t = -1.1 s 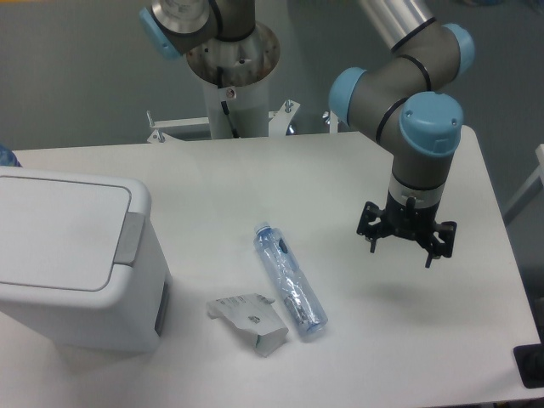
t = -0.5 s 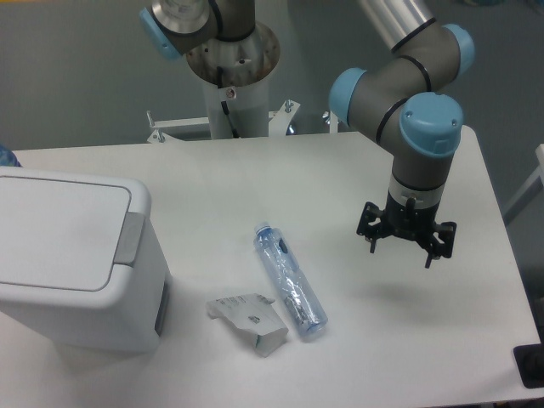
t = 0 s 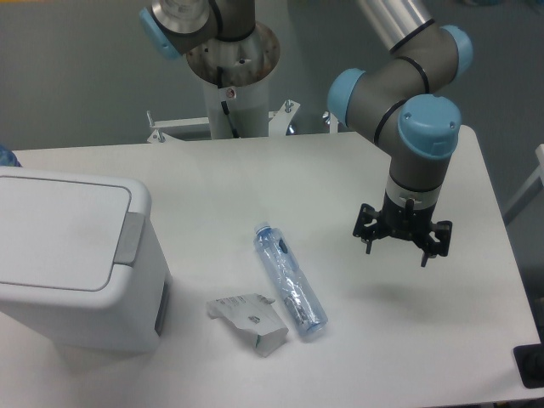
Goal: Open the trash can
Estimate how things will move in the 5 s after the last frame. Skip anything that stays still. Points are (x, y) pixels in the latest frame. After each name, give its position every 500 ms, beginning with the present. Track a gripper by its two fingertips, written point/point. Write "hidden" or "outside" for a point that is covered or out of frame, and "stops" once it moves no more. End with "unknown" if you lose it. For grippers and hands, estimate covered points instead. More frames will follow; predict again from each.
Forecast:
gripper: (422, 262)/(371, 250) (414, 267)/(362, 259) (397, 278)/(343, 272) (373, 289)/(314, 289) (316, 283)/(252, 280) (239, 262)/(172, 254) (212, 257)/(145, 246) (209, 259)/(144, 249) (208, 260)/(143, 249) (204, 257)/(139, 246) (196, 257)/(132, 245)

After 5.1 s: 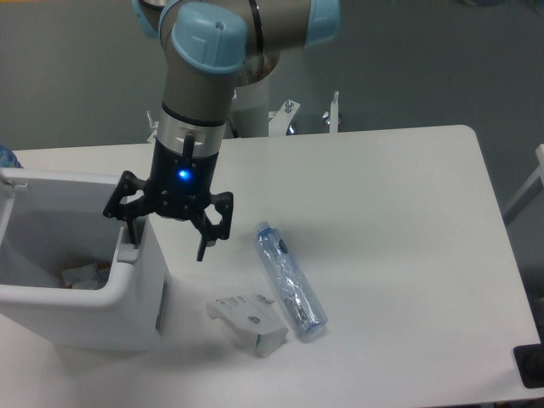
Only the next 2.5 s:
gripper: (196, 256)/(132, 245) (196, 256)/(132, 244) (212, 257)/(145, 247) (296, 252)/(229, 244) (349, 247)/(288, 240) (417, 242)/(362, 230)

